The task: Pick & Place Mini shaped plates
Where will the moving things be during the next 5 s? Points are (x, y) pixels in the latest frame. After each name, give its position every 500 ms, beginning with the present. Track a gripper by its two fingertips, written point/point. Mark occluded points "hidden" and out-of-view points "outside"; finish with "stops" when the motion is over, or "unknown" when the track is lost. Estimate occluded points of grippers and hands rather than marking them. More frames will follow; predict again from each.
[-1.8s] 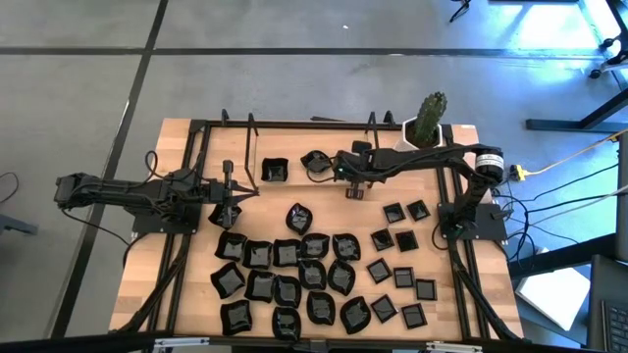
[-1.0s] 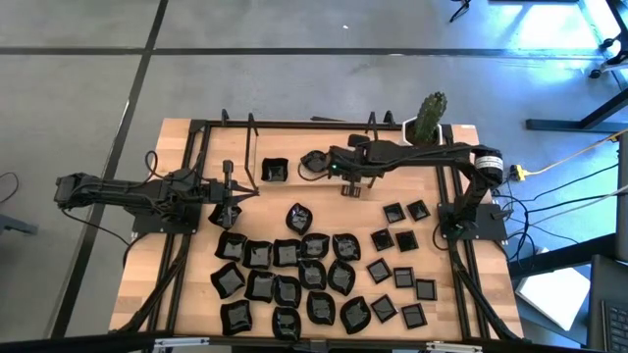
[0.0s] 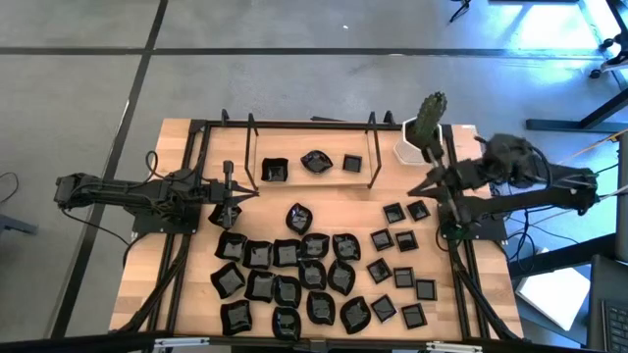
black wavy square plate: (257, 255) (257, 255) (257, 255) (257, 255) (257, 255) (257, 255) (257, 255) (257, 254) (260, 243) (270, 196) (274, 179)
robot's left gripper: (259, 194)/(259, 194) (259, 193)/(259, 194) (258, 199)/(258, 199) (268, 196)/(268, 196) (261, 233)/(261, 236) (259, 235)/(257, 244) (259, 237)/(257, 247) (259, 238)/(258, 243) (258, 230)/(258, 230) (268, 179)/(268, 180) (272, 159)/(272, 159)
robot's right gripper: (406, 192)/(406, 192) (399, 200)/(399, 200) (392, 192)/(392, 192) stops

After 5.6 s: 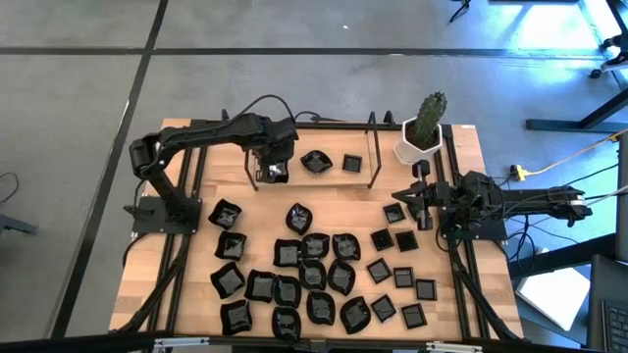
robot's left gripper: (272, 160)/(272, 160) (271, 156)/(270, 159) (267, 144)/(267, 152) (234, 140)/(235, 143) (239, 182)/(239, 182) (240, 187)/(240, 187) (246, 189)/(246, 189) stops
robot's right gripper: (391, 196)/(391, 195) (391, 196)/(391, 195) (391, 196)/(391, 195) (391, 196)/(391, 195) (390, 196)/(390, 195) (389, 197)/(389, 196) (386, 198)/(386, 197) (371, 213)/(371, 213) (326, 228)/(326, 226) (313, 239)/(312, 236) (316, 240)/(314, 231)

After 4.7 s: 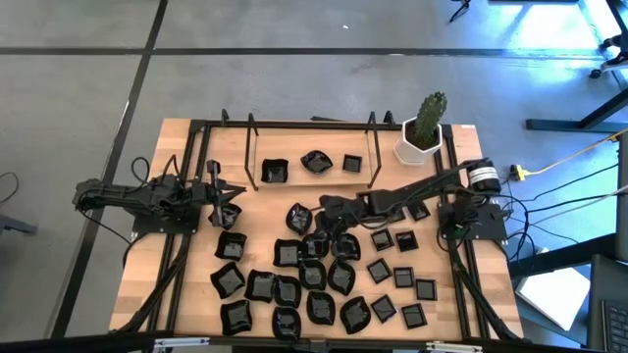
black leaf-shaped plate: (315, 246) (315, 246) (315, 246) (313, 243) (315, 242) (325, 222) (330, 187) (315, 161) (313, 156) (315, 160) (316, 164)
robot's right gripper: (314, 237)/(313, 233) (315, 242)/(314, 231) (316, 243)/(314, 232) (313, 234)/(313, 233) (314, 233)/(314, 232) (330, 215)/(330, 215) (337, 169)/(337, 169) (318, 144)/(318, 144) (321, 146)/(321, 146) (325, 150)/(326, 149) (326, 153)/(329, 150)

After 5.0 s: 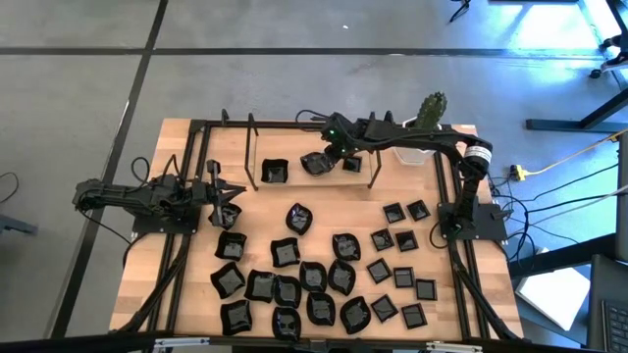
small black square plate: (382, 239) (382, 239) (382, 239) (382, 239) (382, 239) (382, 239) (382, 239) (382, 239) (372, 229) (362, 219) (352, 209)
robot's right gripper: (326, 153)/(329, 150) (313, 160)/(314, 156) (353, 188)/(353, 188) (369, 213)/(369, 212) (367, 221)/(367, 220) (375, 244)/(375, 243) (386, 260)/(383, 249) (387, 255)/(385, 246) (386, 253)/(385, 246) (379, 249)/(379, 248) (354, 215)/(354, 215)

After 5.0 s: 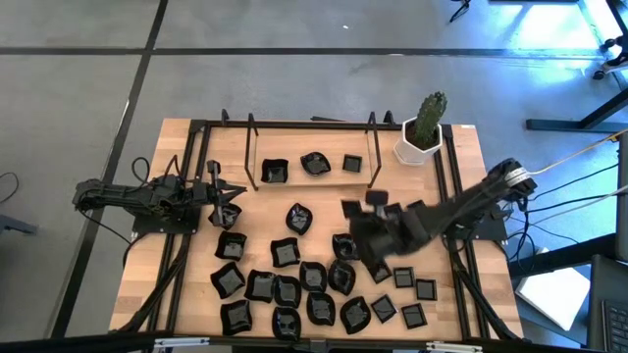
small black square plate: (352, 209) (349, 166) stops
robot's right gripper: (354, 215)/(354, 215) (349, 174)/(349, 174) (349, 169)/(349, 169) (350, 166)/(350, 166) (351, 165)/(351, 164) (354, 165)/(354, 165) (353, 171)/(354, 164) (335, 178)/(336, 171) (355, 214)/(355, 213) (377, 206)/(377, 205) (378, 205)/(378, 204)

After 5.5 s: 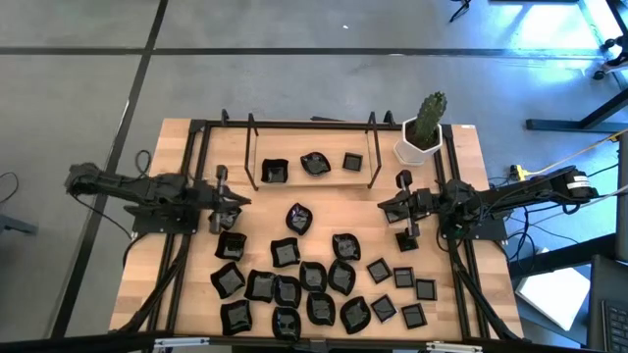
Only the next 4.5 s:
robot's left gripper: (252, 201)/(252, 202) (245, 229)/(245, 230) (224, 261)/(224, 267) (224, 237)/(224, 246) (215, 220)/(214, 229) (212, 222)/(210, 230) (214, 220)/(213, 227) (224, 238)/(223, 247) (221, 248)/(218, 256) (221, 246)/(218, 254)

